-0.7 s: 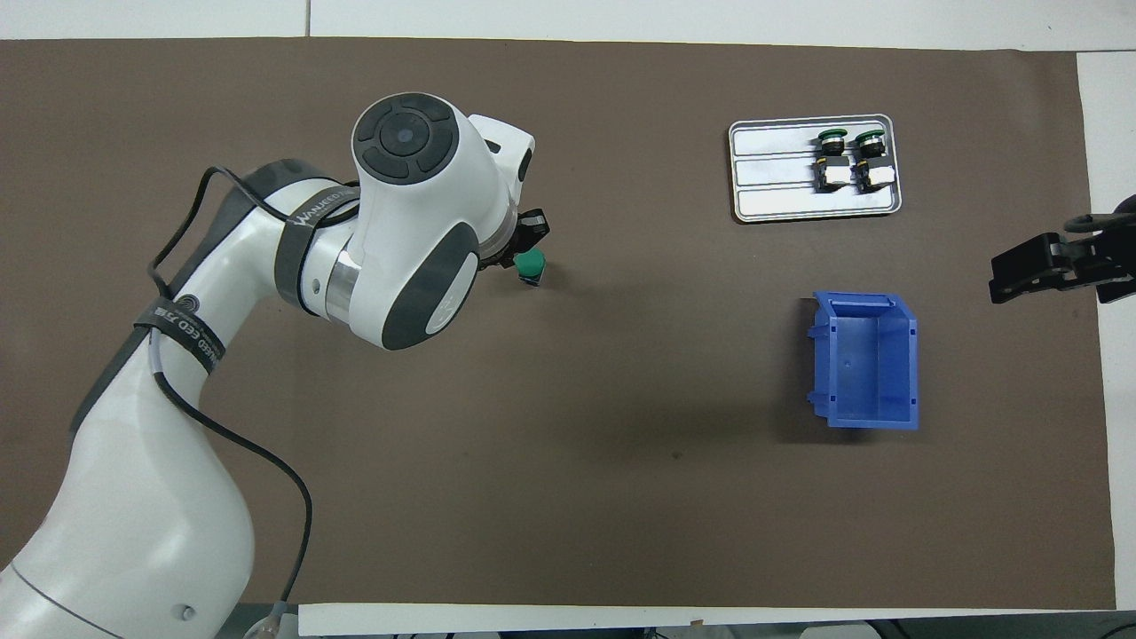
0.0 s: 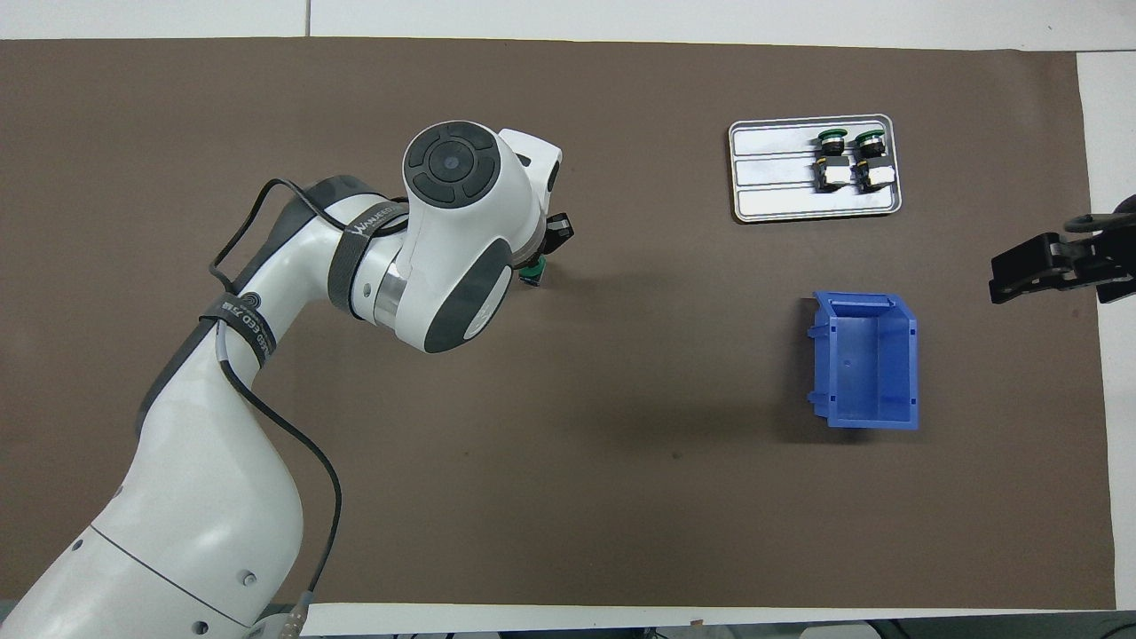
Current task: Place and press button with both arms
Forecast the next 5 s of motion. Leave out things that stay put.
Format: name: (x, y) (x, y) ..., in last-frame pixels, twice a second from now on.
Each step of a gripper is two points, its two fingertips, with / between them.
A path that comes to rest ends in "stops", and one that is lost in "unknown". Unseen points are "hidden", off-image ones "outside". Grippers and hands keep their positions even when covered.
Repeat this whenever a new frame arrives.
robot's left gripper: (529, 257)/(528, 257) (530, 257)/(529, 257) (532, 257)/(530, 258) (503, 218)/(468, 236) (391, 223)/(317, 252) (222, 257)/(131, 276) (107, 300)/(4, 308) (59, 310)/outside stops
robot's right gripper: (1098, 291)/(997, 291) (1098, 291)/(997, 291) (1098, 291)/(997, 291) (1097, 291)/(997, 291) (1098, 291)/(997, 291) (1062, 282)/(967, 286) (805, 242)/(713, 233) (598, 247)/(528, 221) (565, 254)/(502, 229) (561, 277)/(502, 255) (551, 282)/(510, 267)

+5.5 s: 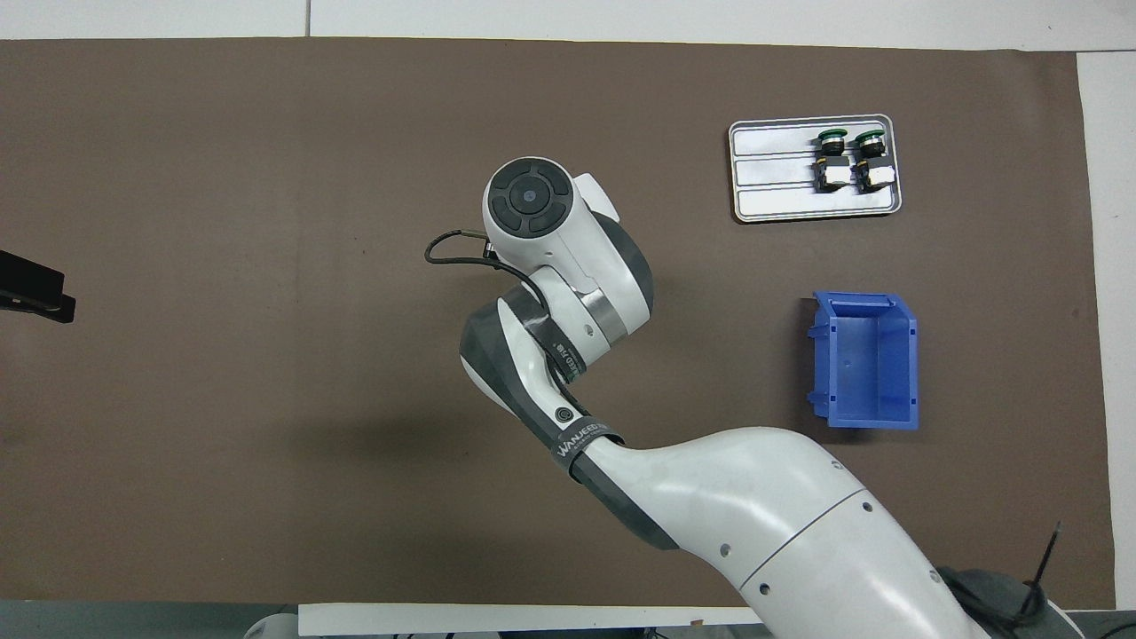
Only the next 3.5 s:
robot's right gripper: (552, 272)/(529, 268) (714, 271)/(688, 274) (898, 318)/(872, 326) (893, 327)/(869, 334) (874, 333)/(851, 339) (875, 333)/(849, 340) (906, 315)/(859, 327) (1025, 287)/(939, 308)

